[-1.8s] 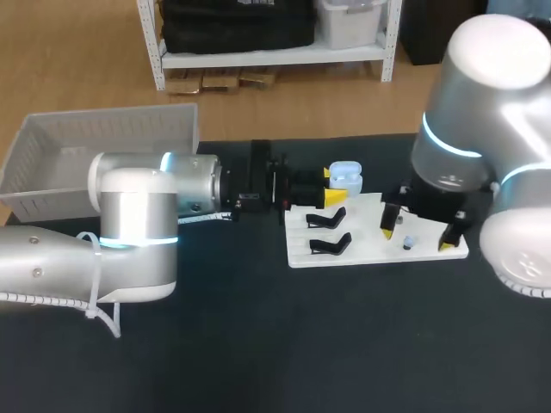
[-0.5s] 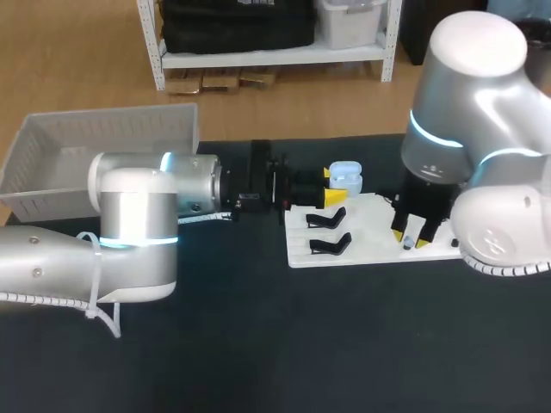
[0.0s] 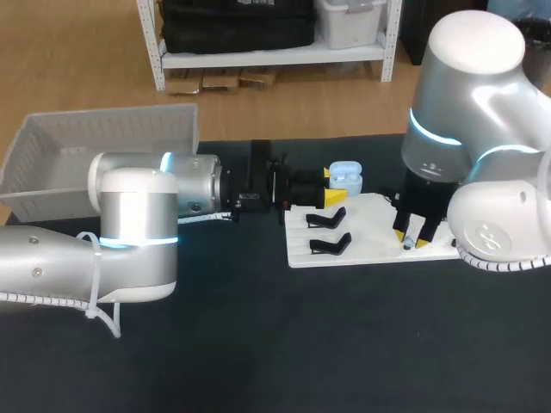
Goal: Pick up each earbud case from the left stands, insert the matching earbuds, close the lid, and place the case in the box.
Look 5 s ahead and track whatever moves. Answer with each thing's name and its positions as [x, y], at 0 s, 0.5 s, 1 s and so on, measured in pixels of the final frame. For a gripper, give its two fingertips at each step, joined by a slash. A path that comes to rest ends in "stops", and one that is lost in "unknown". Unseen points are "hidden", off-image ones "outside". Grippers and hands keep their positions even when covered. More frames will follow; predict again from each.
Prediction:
light blue earbud: [409, 242] [409, 242] [409, 238] [409, 216] [395, 176] [382, 166] [366, 166] [353, 167] [348, 168] [342, 169] [343, 170]
robot's right gripper: [406, 242]/[418, 247] [408, 243]/[417, 247] [408, 239]/[417, 242] [409, 221]/[418, 225] [395, 171]/[405, 174] [378, 167]/[388, 168] [364, 166]/[375, 166] [347, 167]/[356, 165] [344, 169]/[353, 167] [337, 170]/[346, 167] [337, 172]/[346, 169]

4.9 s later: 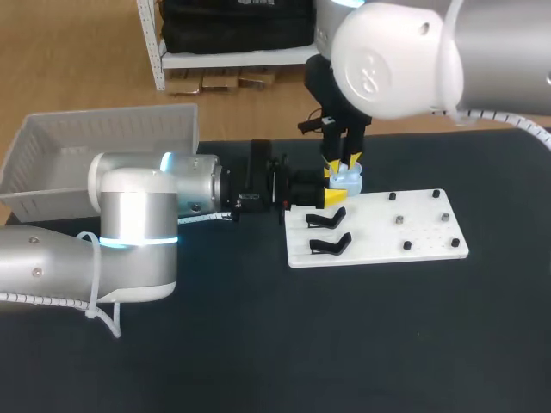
light blue earbud case: [345, 180] [345, 180] [345, 180] [345, 180] [345, 180] [345, 180] [345, 180] [345, 180] [345, 183] [323, 173] [301, 164]
robot's left gripper: [345, 182]/[346, 192] [345, 182]/[346, 192] [345, 182]/[346, 192] [345, 182]/[346, 192] [345, 182]/[345, 192] [345, 182]/[346, 193] [345, 182]/[346, 193] [345, 182]/[346, 193] [345, 182]/[346, 193] [345, 182]/[346, 193] [307, 165]/[308, 175]
robot's right gripper: [337, 171]/[346, 168] [337, 172]/[345, 169] [336, 173]/[345, 170] [337, 174]/[345, 171] [330, 176]/[350, 169] [342, 154]/[367, 151] [360, 152]/[395, 152] [359, 166]/[395, 166] [356, 175]/[397, 174] [354, 151]/[406, 155] [390, 148]/[443, 161]

